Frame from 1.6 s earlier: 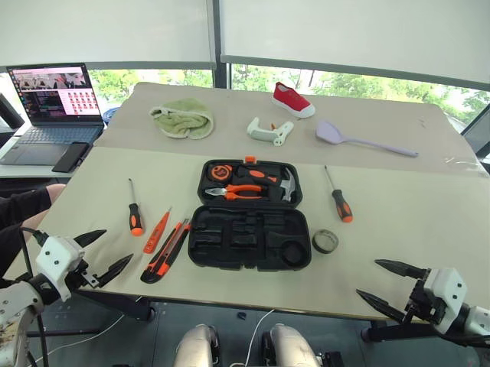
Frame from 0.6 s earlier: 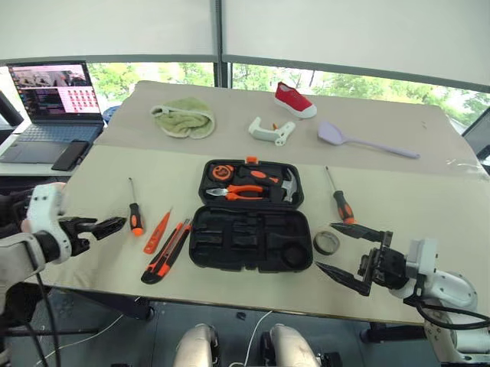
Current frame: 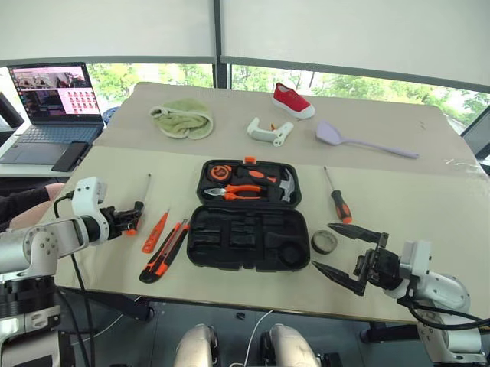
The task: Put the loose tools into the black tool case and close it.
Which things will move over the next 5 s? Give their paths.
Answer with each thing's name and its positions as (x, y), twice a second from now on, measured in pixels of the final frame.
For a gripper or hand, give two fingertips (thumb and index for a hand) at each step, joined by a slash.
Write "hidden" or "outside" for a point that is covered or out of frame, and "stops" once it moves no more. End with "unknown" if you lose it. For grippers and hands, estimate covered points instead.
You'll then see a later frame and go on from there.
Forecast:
black and orange screwdriver: (137, 210) (185, 213) (234, 216) (241, 217) (247, 217) (248, 218) (242, 217) stops
black and orange screwdriver: (338, 200) (341, 200) (345, 201) (349, 202) (350, 203) (351, 203) (344, 200) (350, 191) (360, 182) (296, 189) (270, 225)
orange voltage tester pen: (155, 232) (158, 232) (160, 232) (164, 230) (165, 231) hidden (164, 231) stops
orange and black utility knife: (165, 252) (167, 251) (170, 250) (173, 249) (175, 249) (176, 249) (173, 249) stops
roll of dark tape: (324, 242) (327, 243) (330, 244) (333, 245) (335, 245) (336, 245) (330, 241) stops
black tool case: (249, 216) (252, 217) (254, 217) (258, 217) (260, 217) (261, 218) (255, 216) stops
left gripper: (139, 213)/(142, 215) (182, 215)/(183, 218) (225, 216)/(225, 221) (234, 218)/(233, 225) (240, 216)/(240, 219) (234, 216)/(235, 224) (176, 208)/(185, 242) (187, 204)/(197, 239) (197, 203)/(207, 239) (184, 213)/(196, 247) (176, 221)/(189, 255)
right gripper: (327, 225)/(312, 261) (343, 216)/(325, 251) (360, 207)/(339, 241) (355, 212)/(333, 243) (352, 216)/(331, 247) (362, 223)/(339, 248) (410, 238)/(375, 247) (379, 203)/(360, 211) (360, 189)/(358, 194) (302, 185)/(300, 196) (279, 213)/(277, 226)
human hand: outside outside outside outside (4, 203)/(7, 212) (8, 208)/(14, 217) (2, 218)/(7, 226) (2, 216)/(5, 222) (3, 210)/(6, 216) outside (6, 218)/(16, 224)

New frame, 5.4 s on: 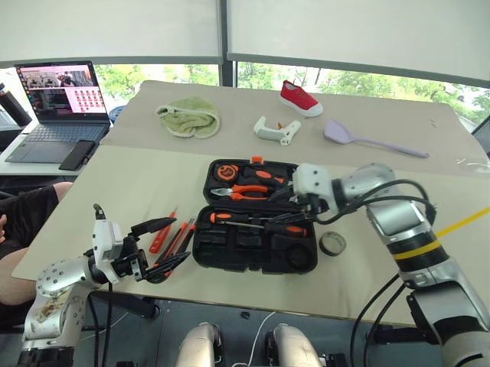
black and orange screwdriver: (270, 228) (269, 229) (272, 230) (272, 230) (269, 230) (274, 231) (276, 231) (274, 231) (277, 231) (282, 232) (277, 231)
orange voltage tester pen: (163, 232) (162, 232) (162, 232) (161, 232) (159, 233) (164, 232) (165, 232) (164, 231) (159, 224) (193, 213) (230, 237)
left gripper: (177, 219)/(191, 252) (175, 219)/(190, 252) (143, 221)/(164, 248) (142, 223)/(163, 251) (159, 226)/(178, 256) (61, 264)/(90, 277) (103, 226)/(130, 238) (146, 223)/(171, 234) (155, 226)/(162, 230) (184, 212)/(188, 223) (218, 234)/(219, 242)
right gripper: (269, 199)/(268, 220) (264, 219)/(263, 223) (271, 211)/(271, 214) (271, 228)/(271, 231) (258, 225)/(258, 228) (322, 211)/(315, 241) (325, 203)/(316, 242) (318, 202)/(307, 239) (318, 206)/(307, 243) (328, 210)/(318, 248) (333, 216)/(322, 255)
human hand: (6, 216)/(5, 232) (3, 221)/(5, 233) (4, 221)/(8, 229) (6, 223)/(10, 230) (23, 236)/(30, 242) outside outside (11, 242)/(24, 248) outside (8, 200)/(11, 215) (2, 205)/(6, 221)

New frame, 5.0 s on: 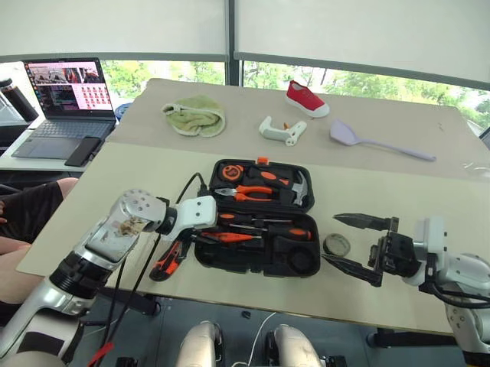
left gripper: (218, 234)/(219, 242) (224, 230)/(225, 238) (227, 228)/(227, 244) (243, 206)/(242, 221) (236, 229)/(235, 232) (229, 237)/(229, 240) (191, 232)/(195, 237) (152, 226)/(161, 235) (102, 239)/(120, 253) (144, 240)/(166, 255) (168, 241)/(189, 255)
right gripper: (333, 216)/(322, 255) (335, 216)/(322, 255) (332, 216)/(320, 254) (331, 216)/(318, 254) (330, 215)/(317, 250) (332, 215)/(319, 250) (337, 220)/(323, 256) (341, 225)/(328, 261) (344, 230)/(331, 266) (324, 221)/(314, 261) (313, 216)/(303, 259)

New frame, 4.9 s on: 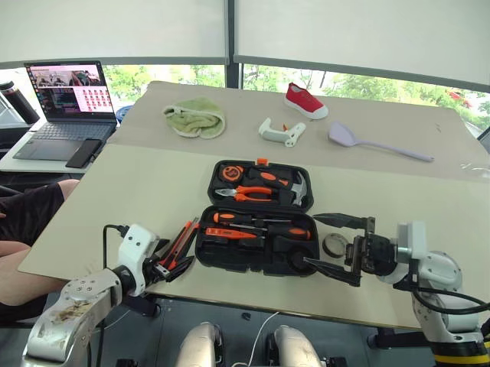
orange and black utility knife: (175, 250) (174, 243) (226, 236) (238, 254) (242, 256) (246, 258) stops
left gripper: (171, 240)/(194, 256) (170, 238)/(183, 251) (219, 227)/(222, 249) (229, 245)/(229, 263) (237, 237)/(235, 260) (243, 229)/(240, 255) (244, 250)/(243, 257) (247, 254)/(246, 257) (194, 229)/(196, 255) (199, 231)/(199, 271) (209, 236)/(207, 280)
right gripper: (312, 216)/(302, 258) (322, 220)/(312, 261) (350, 226)/(338, 265) (352, 231)/(337, 270) (349, 231)/(335, 268) (348, 231)/(333, 266) (349, 237)/(334, 271) (347, 236)/(332, 271) (392, 266)/(371, 296) (361, 249)/(352, 283) (338, 239)/(334, 267)
human hand: (2, 212)/(6, 216) (2, 210)/(7, 218) (5, 205)/(9, 219) (3, 206)/(8, 219) (4, 206)/(8, 219) (5, 206)/(9, 219) (7, 205)/(11, 219) (12, 207)/(16, 222) (8, 212)/(12, 226) (7, 208)/(12, 223) (7, 208)/(12, 222)

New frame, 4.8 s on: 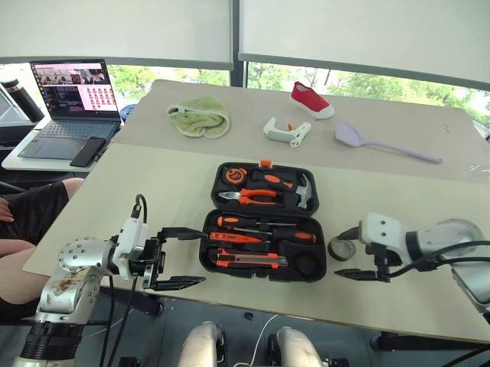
black and orange screwdriver: (282, 235) (279, 234) (277, 234) (277, 234) (276, 235) (276, 237) (277, 240) (279, 246) stops
orange voltage tester pen: (237, 238) (234, 238) (233, 238) (233, 238) (231, 238) (231, 240) (232, 242) (234, 248) stops
orange and black utility knife: (247, 259) (245, 259) (244, 259) (244, 259) (242, 260) (241, 261) (240, 264) (243, 271) (243, 271) stops
roll of dark tape: (341, 248) (342, 243) (330, 245) (307, 257) (301, 262) (301, 266) (301, 271) (305, 278) stops
left gripper: (208, 236)/(206, 279) (209, 236)/(208, 281) (210, 238)/(210, 282) (208, 240)/(207, 285) (205, 237)/(204, 274) (208, 221)/(207, 240) (208, 208)/(209, 212) (202, 206)/(207, 213) (202, 192)/(206, 198) (221, 189)/(221, 192) (222, 186)/(220, 191)
right gripper: (337, 237)/(334, 272) (340, 241)/(335, 260) (327, 250)/(321, 260) (304, 261)/(300, 278) (302, 257)/(302, 278) (305, 236)/(305, 247) (312, 219)/(311, 223) (331, 222)/(328, 229) (327, 207)/(324, 215) (313, 209)/(314, 213) (313, 206)/(314, 211)
human hand: (8, 206)/(14, 220) (5, 211)/(9, 224) (2, 214)/(7, 226) (2, 214)/(7, 226) outside outside (1, 218)/(5, 226) (1, 218)/(5, 226) (1, 218)/(5, 225) (1, 214)/(6, 223) (2, 211)/(7, 222)

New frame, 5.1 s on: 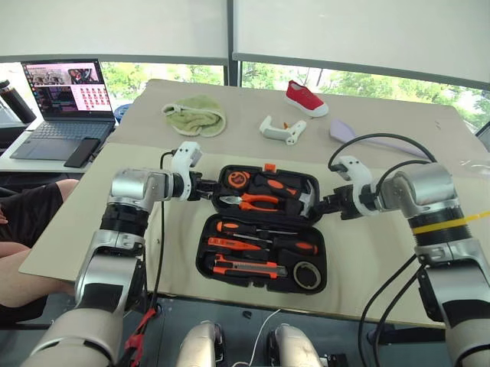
black and orange screwdriver: (250, 229) (247, 217) hidden hidden hidden hidden hidden hidden hidden hidden hidden
black and orange screwdriver: (283, 243) (277, 231) hidden hidden hidden hidden hidden hidden hidden hidden hidden
orange voltage tester pen: (237, 245) (231, 231) hidden hidden hidden hidden hidden hidden hidden hidden hidden
orange and black utility knife: (245, 267) (238, 252) hidden hidden hidden hidden hidden hidden hidden hidden hidden
roll of dark tape: (307, 275) (297, 262) hidden hidden hidden hidden hidden hidden hidden hidden hidden
black tool case: (264, 229) (262, 209) (253, 243) (253, 244) (246, 240) (258, 237) (266, 237) (267, 238) (265, 239) stops
left gripper: (221, 186)/(220, 191) (210, 169)/(211, 174) (184, 221)/(189, 234) (194, 201)/(195, 206) (198, 201)/(198, 205) (205, 226)/(204, 230) (231, 220)/(230, 223) (263, 226)/(263, 228) (276, 232)/(275, 235) (274, 231)/(273, 234) (271, 230)/(271, 232)
right gripper: (313, 206)/(314, 210) (321, 198)/(320, 203) (324, 242)/(321, 255) (312, 279)/(311, 285) (295, 285)/(295, 287) (304, 250)/(304, 253) (317, 248)/(317, 251) (312, 263)/(312, 265) (302, 265)/(302, 267) (296, 263)/(296, 265) (291, 261)/(291, 264)

